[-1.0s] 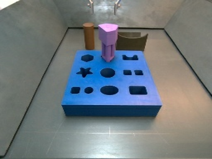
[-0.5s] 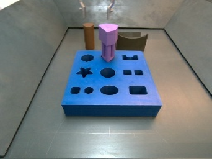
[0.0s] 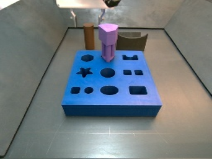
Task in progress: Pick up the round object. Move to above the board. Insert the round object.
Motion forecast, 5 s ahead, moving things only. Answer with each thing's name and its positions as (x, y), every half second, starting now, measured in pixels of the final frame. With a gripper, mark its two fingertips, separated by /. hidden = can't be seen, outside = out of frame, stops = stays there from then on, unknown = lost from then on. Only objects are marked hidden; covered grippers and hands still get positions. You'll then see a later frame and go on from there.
brown cylinder: (89, 36) (88, 36) (87, 36) (86, 35) (85, 33) (82, 27) (77, 14) (74, 5) (76, 0) (85, 0) (94, 0)
gripper: (99, 28)/(78, 27) (98, 32)/(78, 32) (92, 33)/(83, 33) (93, 32)/(84, 32) (92, 32)/(83, 32) (86, 23)/(77, 23) (81, 10)/(72, 10) outside outside outside outside

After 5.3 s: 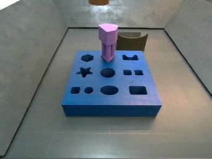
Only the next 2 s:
brown cylinder: (99, 0) (104, 11) (109, 22) (108, 39) (109, 55)
gripper: outside outside (123, 13)/(104, 11) (117, 36)/(101, 35) (118, 54)/(103, 53)

